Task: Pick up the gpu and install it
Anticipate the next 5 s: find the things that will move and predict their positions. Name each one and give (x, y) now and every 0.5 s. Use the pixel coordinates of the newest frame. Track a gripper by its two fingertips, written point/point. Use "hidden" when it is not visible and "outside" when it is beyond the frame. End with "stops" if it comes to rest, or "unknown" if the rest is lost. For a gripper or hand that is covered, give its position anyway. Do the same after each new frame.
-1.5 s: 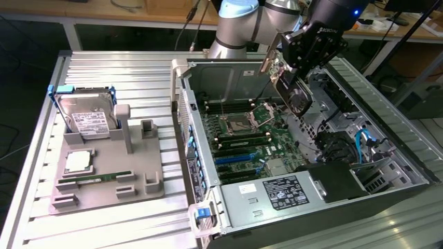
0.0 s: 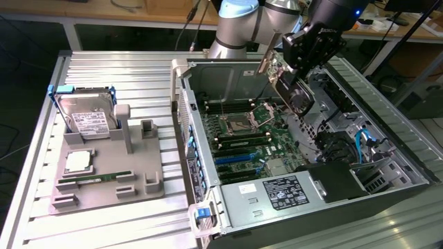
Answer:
gripper: (296, 80)/(290, 81) (296, 80)/(290, 82) (296, 80)/(291, 82) (296, 81)/(291, 83) (295, 81)/(291, 84) (295, 82)/(292, 85) (294, 83)/(292, 87) (294, 83)/(292, 88) stops

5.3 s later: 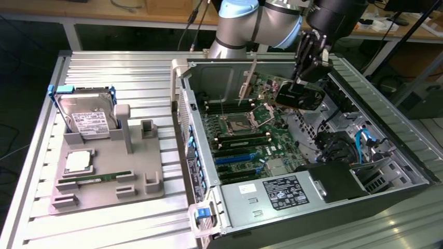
graphics card: (283, 91) (283, 92) (283, 93) (284, 95) (283, 96) (282, 98) (280, 100) (275, 103) (270, 107) (265, 111) (263, 118)
gripper: (293, 85)/(295, 90) (293, 86)/(295, 91) (293, 86)/(296, 92) (294, 87)/(297, 93) (293, 89)/(296, 94) (291, 91)/(294, 96) (291, 92)/(294, 98) (286, 95)/(290, 100) (278, 98)/(282, 104) (274, 101)/(277, 107) (273, 109)/(276, 115)

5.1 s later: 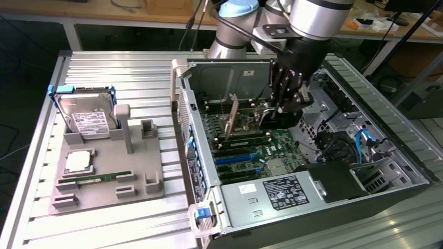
graphics card: (263, 119) (258, 124) (254, 128) (252, 130) (250, 133) (248, 135) (245, 138) (243, 140) (241, 142) stops
gripper: (273, 110)/(276, 116) (268, 115)/(271, 121) (261, 119)/(264, 125) (258, 122)/(261, 128) (257, 125)/(260, 131) (255, 128)/(258, 134) (248, 130)/(250, 136) (246, 133)/(249, 139) stops

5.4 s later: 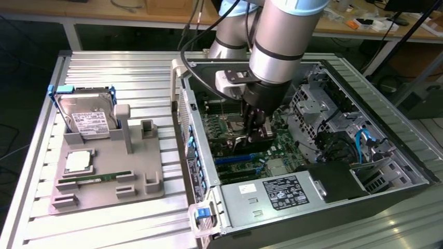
gripper: (246, 137)/(248, 143) (244, 138)/(246, 144) (242, 139)/(245, 145) (242, 139)/(244, 146) (241, 140)/(243, 146) (239, 140)/(242, 146) stops

